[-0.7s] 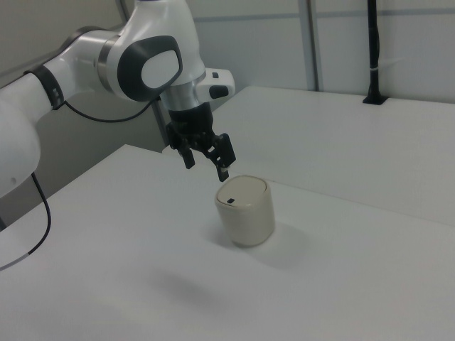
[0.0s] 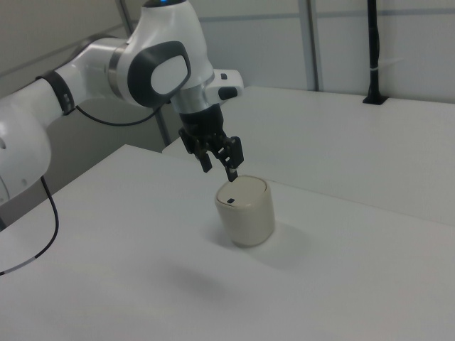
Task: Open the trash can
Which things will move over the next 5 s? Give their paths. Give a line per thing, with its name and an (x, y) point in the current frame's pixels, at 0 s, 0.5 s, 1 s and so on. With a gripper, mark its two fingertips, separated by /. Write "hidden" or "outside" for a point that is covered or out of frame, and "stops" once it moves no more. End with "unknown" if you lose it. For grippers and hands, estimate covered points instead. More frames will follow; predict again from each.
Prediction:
cream trash can lid: (242, 191) (242, 191) (242, 191) (242, 191) (242, 192) (243, 186) (247, 172) (250, 164) stops
gripper: (234, 179)/(209, 170) (233, 180)/(226, 177) (231, 188)/(231, 188) (232, 198)/(231, 198) (231, 203)/(231, 203) (232, 203)/(231, 203) (231, 195)/(231, 195) (224, 177)/(213, 174) (225, 178)/(200, 172) (233, 178)/(204, 172) (237, 183)/(206, 175)

